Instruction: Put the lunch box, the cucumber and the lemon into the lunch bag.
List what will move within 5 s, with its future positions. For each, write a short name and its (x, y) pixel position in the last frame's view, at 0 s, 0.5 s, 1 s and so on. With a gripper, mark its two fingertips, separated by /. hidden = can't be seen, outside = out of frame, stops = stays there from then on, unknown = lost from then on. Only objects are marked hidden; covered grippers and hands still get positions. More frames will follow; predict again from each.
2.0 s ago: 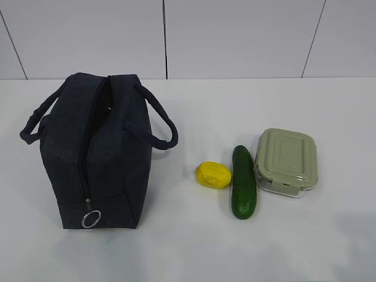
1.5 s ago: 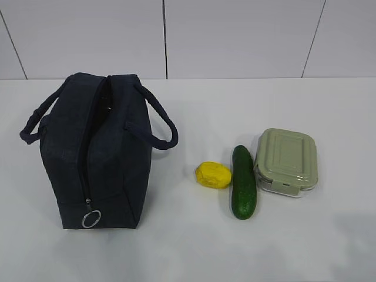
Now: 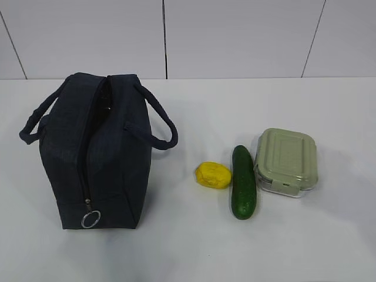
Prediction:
robot's right gripper: outside (333, 149)/(358, 158) (316, 138)/(332, 152) (321, 144)/(331, 159) (343, 147)/(352, 163) (345, 147)/(356, 163) (338, 143)/(350, 166) (331, 141)/(340, 163) (324, 149)/(333, 171) (307, 150)/(315, 170) (302, 146)/(311, 166)

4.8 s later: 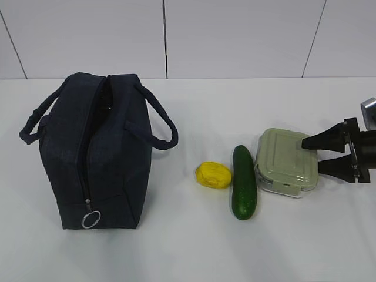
robot's right gripper: (303, 146)/(312, 166) (295, 149)/(304, 167) (295, 151)/(304, 170) (294, 150)/(302, 170) (295, 158)/(303, 174) (294, 155)/(302, 171) stops

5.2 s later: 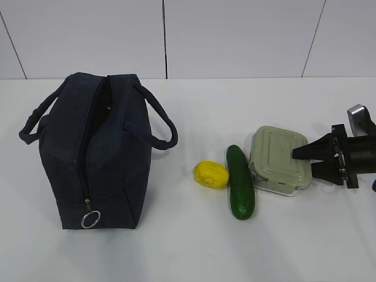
green-lidded lunch box: (280, 160) (280, 160) (280, 160) (280, 160) (281, 160) (283, 161) (283, 161) (284, 159) (287, 151) (282, 139) (273, 125)
robot's right gripper: (294, 156)/(300, 170) (294, 156)/(300, 169) (294, 156)/(300, 169) (294, 156)/(300, 169) (295, 156)/(301, 168) (297, 156)/(303, 169) (297, 156)/(303, 169) (299, 152)/(305, 164) (301, 145)/(307, 158) (304, 135)/(310, 149) (299, 127)/(306, 140)

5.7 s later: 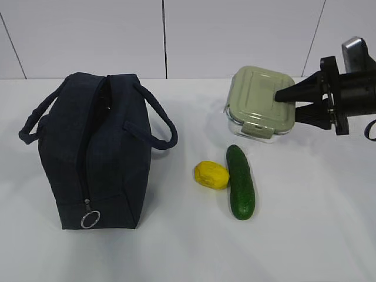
navy lunch bag: (96, 151) (96, 151) (96, 151) (99, 148) (110, 130) (119, 127) (126, 134) (124, 137) (121, 139) stops
green-lidded lunch box: (260, 104) (233, 82) (209, 67) (180, 59) (166, 64) (163, 82) (156, 105) (149, 111) (141, 118) (138, 121) (137, 122)
robot's left gripper: outside (8, 118)/(29, 114) (35, 116)/(54, 112) (62, 119)/(75, 116) (103, 81)/(103, 81) (114, 73)/(114, 73) (140, 83)/(140, 83) (141, 80)/(141, 80) (142, 98)/(142, 98) (145, 105)/(145, 105) (147, 106)/(147, 106)
robot's right gripper: (275, 98)/(281, 113) (247, 74)/(252, 90) (228, 64)/(233, 82) (199, 52)/(205, 70) (186, 56)/(192, 75) (186, 97)/(193, 112) (171, 94)/(178, 109) (148, 106)/(156, 120) (149, 118)/(157, 131) (151, 116)/(159, 129) (154, 118)/(163, 130)

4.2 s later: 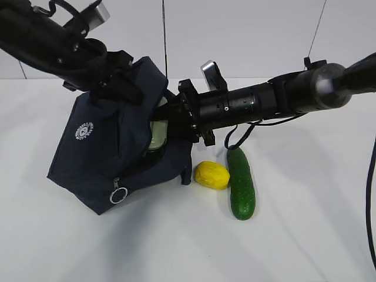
navy lunch bag: (120, 140) (121, 141) (122, 141) (121, 141) (115, 139) (109, 141) (106, 143) stops
green-lidded lunch box: (138, 120) (137, 122) (136, 123) (134, 126) (128, 133) (122, 138) (120, 139) stops
robot's left gripper: (143, 100)/(143, 100) (146, 105)/(146, 105) (147, 106)/(147, 106) (146, 106)/(146, 106) (131, 104)/(131, 104) (109, 110)/(109, 110) (106, 117)/(106, 117) stops
robot's right gripper: (150, 117)/(158, 130) (153, 117)/(161, 130) (156, 120)/(166, 132) (157, 116)/(168, 130) (160, 112)/(169, 128) (172, 109)/(179, 124) (184, 97)/(196, 110) (228, 133)/(248, 137) (232, 142)/(255, 144) (232, 159)/(253, 160) (227, 155)/(248, 156)

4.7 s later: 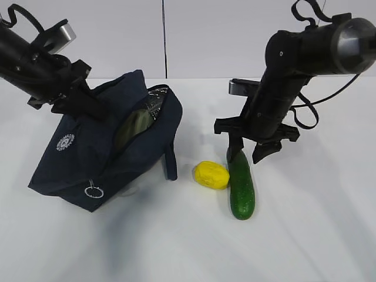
navy lunch bag: (106, 143) (106, 143) (106, 143) (105, 143) (104, 144) (107, 140) (111, 138) (112, 136) (110, 136) (107, 135) (105, 135)
green cucumber: (241, 182) (241, 183) (241, 183) (242, 180) (245, 161) (192, 123) (160, 123) (143, 125) hidden hidden hidden
robot's left gripper: (105, 118)/(105, 118) (105, 118)/(105, 118) (105, 118)/(105, 118) (105, 118)/(105, 118) (101, 120)/(101, 120) (107, 109)/(107, 109) (116, 97)/(116, 97) (119, 94)/(119, 94) (118, 92)/(119, 92) (115, 97)/(115, 97) (94, 97)/(94, 97)
robot's right gripper: (230, 158)/(251, 160) (227, 162)/(248, 163) (226, 168)/(247, 169) (229, 168)/(245, 170) (230, 150)/(247, 151) (176, 106)/(191, 112) (147, 105)/(160, 116) (135, 105)/(146, 115) (130, 104)/(147, 119) (135, 103)/(151, 116) (157, 92)/(174, 98)

